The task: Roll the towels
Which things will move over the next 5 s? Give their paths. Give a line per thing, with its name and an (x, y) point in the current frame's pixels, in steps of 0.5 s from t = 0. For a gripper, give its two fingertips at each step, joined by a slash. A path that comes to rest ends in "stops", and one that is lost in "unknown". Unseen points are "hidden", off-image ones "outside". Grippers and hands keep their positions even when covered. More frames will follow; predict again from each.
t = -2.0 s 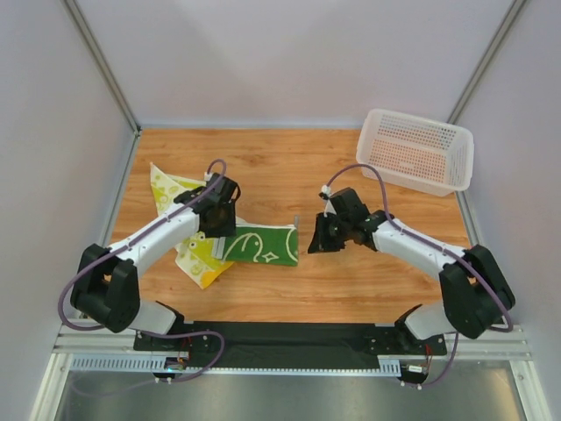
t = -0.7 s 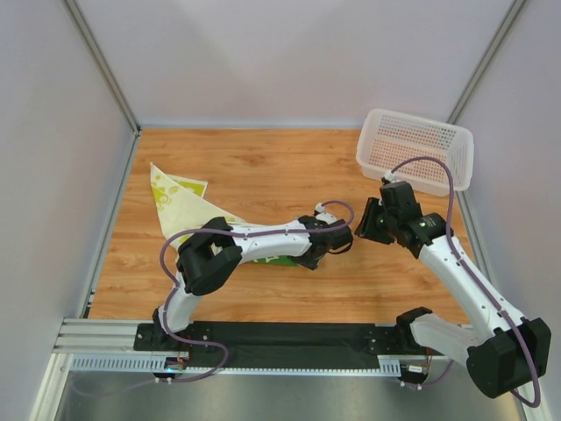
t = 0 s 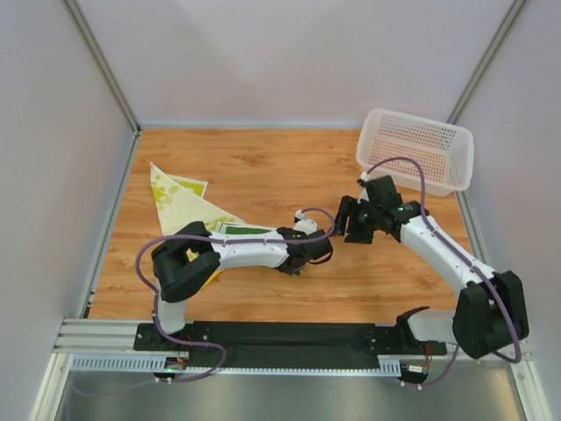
green patterned towel: (257, 244) (256, 245) (256, 246) (265, 249) (274, 253) stops
yellow and cream towel: (192, 224) (193, 224) (194, 224) (204, 227) (214, 230) stops
robot's left gripper: (283, 265)/(283, 265) (280, 266)/(280, 266) (284, 266)/(284, 266) (288, 266)/(288, 266) (303, 268)/(303, 268) (302, 269)/(321, 277) (301, 270)/(319, 278) (306, 266)/(325, 275) (295, 265)/(311, 271) (293, 266)/(312, 271) (295, 268)/(315, 274)
robot's right gripper: (328, 235)/(344, 240) (294, 241)/(309, 247) (282, 240)/(292, 244) (292, 245)/(292, 245) (313, 247)/(313, 247) (315, 244)/(315, 244) (315, 244)/(315, 244) (310, 243)/(310, 243) (307, 245)/(307, 245) stops

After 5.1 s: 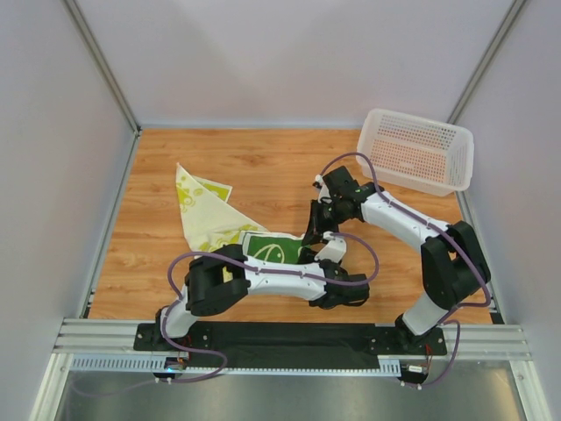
green patterned towel: (275, 253) (275, 254) (277, 258) (283, 267) (281, 273) (281, 275) (280, 276) (278, 276) (272, 276) (268, 275) (267, 275)
yellow and cream towel: (216, 232) (216, 232) (219, 235) (227, 243) (228, 244) (228, 244) (228, 244) (227, 243) stops
robot's left gripper: (295, 267)/(314, 272) (296, 268)/(303, 270) (303, 272)/(304, 272) (310, 285)/(314, 287) (304, 291)/(308, 291) (299, 295)/(302, 294) (297, 296)/(300, 294) (294, 297)/(304, 292) (275, 294)/(288, 292) (282, 280)/(287, 281) (276, 293)/(280, 293)
robot's right gripper: (304, 244)/(304, 244) (305, 247)/(305, 247) (311, 247)/(311, 247) (320, 242)/(335, 244) (329, 232)/(332, 232) (312, 261)/(312, 261) (300, 270)/(300, 270) (294, 272)/(294, 272) (288, 274)/(288, 274) stops

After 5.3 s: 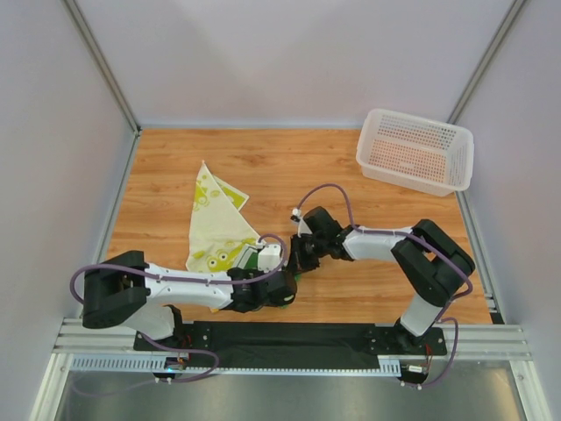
green patterned towel: (266, 275) (266, 275) (266, 275) (266, 276) (268, 276) (269, 277) (274, 279) (280, 281) stops
yellow and cream towel: (224, 241) (224, 241) (224, 241) (224, 241) (224, 241) (224, 242) (229, 245) (236, 251) stops
robot's left gripper: (276, 294)/(283, 294) (278, 293)/(285, 294) (278, 294)/(285, 294) (278, 296)/(285, 296) (278, 295)/(297, 301) (275, 294)/(290, 300) (279, 295)/(282, 295) (296, 301)/(298, 302) (291, 295)/(293, 295) (283, 294)/(285, 293) (284, 296)/(287, 295)
robot's right gripper: (285, 274)/(285, 274) (297, 257)/(307, 256) (295, 277)/(309, 276) (291, 280)/(293, 280) (290, 275)/(291, 276) (291, 278)/(292, 279) (294, 278)/(296, 278) (312, 259)/(329, 260) (319, 250)/(337, 250) (306, 263)/(323, 263) (291, 278)/(305, 278)

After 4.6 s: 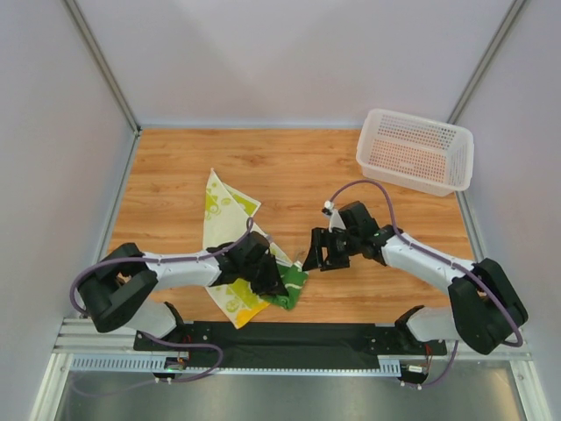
green patterned towel: (281, 282) (279, 282) (277, 281) (274, 278) (276, 276) (276, 275) (276, 276) (274, 277) (271, 283) (264, 289) (258, 292)
robot's left gripper: (284, 295)/(287, 294) (283, 296)/(286, 294) (276, 295)/(281, 293) (267, 294)/(273, 293) (245, 298)/(252, 299) (286, 282)/(299, 290) (279, 285)/(294, 295) (275, 287)/(290, 295) (278, 291)/(278, 291) (266, 300)/(266, 300) (252, 305)/(252, 305)
robot's right gripper: (302, 269)/(319, 269) (288, 279)/(301, 278) (287, 277)/(290, 277) (285, 274)/(288, 274) (288, 269)/(292, 269) (288, 272)/(291, 272) (288, 272)/(291, 272) (286, 271)/(290, 271) (285, 272)/(294, 271) (296, 254)/(311, 255) (296, 254)/(310, 256)

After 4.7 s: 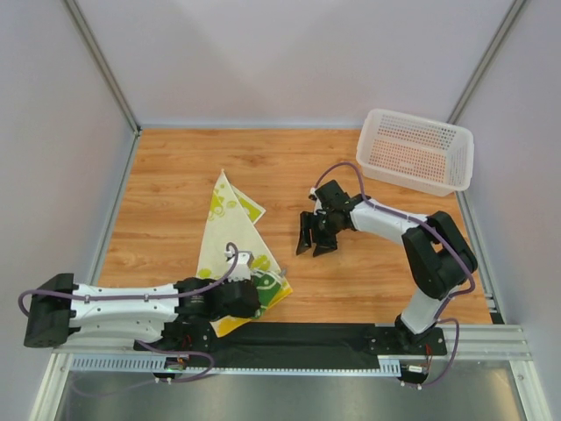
green patterned towel: (259, 291) (257, 293) (254, 295) (252, 295) (252, 293) (251, 292) (250, 292) (253, 285) (277, 237) (337, 166) (379, 132)
robot's left gripper: (258, 303)/(258, 303) (248, 306)/(248, 306) (254, 307)/(254, 307) (256, 306)/(256, 306) (255, 301)/(255, 301) (253, 299)/(253, 299) (253, 300)/(254, 298) (241, 302)/(250, 295) (225, 287)/(238, 283) (212, 275)/(225, 274) (194, 257)/(212, 259)
robot's right gripper: (298, 253)/(313, 254) (287, 264)/(300, 264) (263, 284)/(274, 280) (260, 287)/(271, 284) (256, 293)/(267, 290) (249, 289)/(258, 288) (249, 289)/(250, 289) (252, 282)/(253, 282) (275, 237)/(276, 236) (351, 147)/(352, 147) (390, 119)/(390, 120)

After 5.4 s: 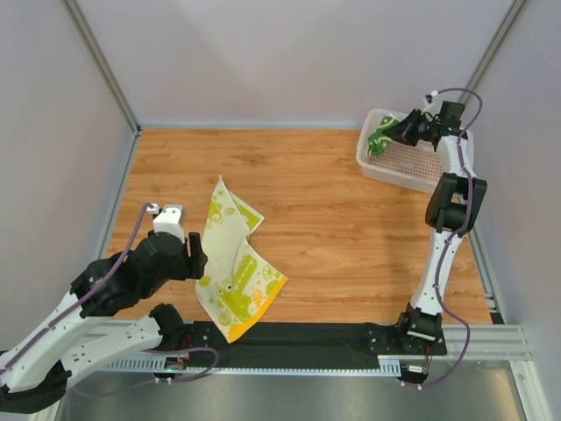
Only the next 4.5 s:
green patterned towel: (383, 135) (380, 150) (376, 149) (372, 149) (375, 151) (376, 155) (374, 156) (366, 151) (361, 145) (361, 145)
white plastic basket: (415, 152) (415, 152) (412, 151) (408, 150) (409, 152) (409, 152) (407, 151) (400, 148) (393, 145) (391, 145)
robot's right gripper: (386, 133)/(386, 134) (385, 155)/(387, 157) (372, 150)/(384, 158) (370, 150)/(384, 159) (375, 150)/(390, 163) (378, 149)/(393, 163) (375, 157)/(378, 159) (369, 148)/(370, 149) (359, 147)/(360, 148) (360, 139)/(369, 146)

